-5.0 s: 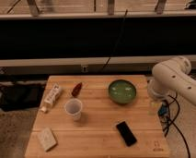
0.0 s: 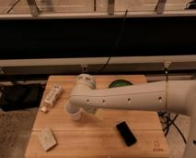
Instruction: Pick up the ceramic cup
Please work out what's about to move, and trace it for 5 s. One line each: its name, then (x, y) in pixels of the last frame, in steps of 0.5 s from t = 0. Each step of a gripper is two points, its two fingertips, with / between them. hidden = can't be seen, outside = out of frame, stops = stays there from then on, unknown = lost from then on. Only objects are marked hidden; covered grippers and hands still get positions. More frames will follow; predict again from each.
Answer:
robot's right gripper: (101, 119)/(83, 106) (98, 120)/(80, 107) (96, 120)/(77, 108) (93, 120)/(74, 109) (91, 120)/(72, 110) (90, 120)/(71, 111) (88, 121)/(69, 112) (88, 121)/(68, 112) (84, 119)/(70, 114) (79, 116)/(77, 115) (79, 115)/(78, 114)

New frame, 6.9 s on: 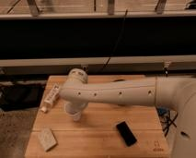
translucent plastic cup: (74, 109) (74, 109) (74, 109) (74, 110) (74, 110) (74, 110) (73, 111) (73, 109) (72, 106) (72, 99) (74, 96)
robot's right gripper: (84, 114)/(77, 112) (89, 115)/(69, 109) (90, 116)/(68, 109) (91, 116)/(70, 109) (92, 118)/(71, 111) (89, 118)/(71, 112) (83, 117)/(77, 115) (80, 115)/(79, 115) (80, 110)/(79, 110) (81, 104)/(80, 104) (83, 100)/(81, 100)

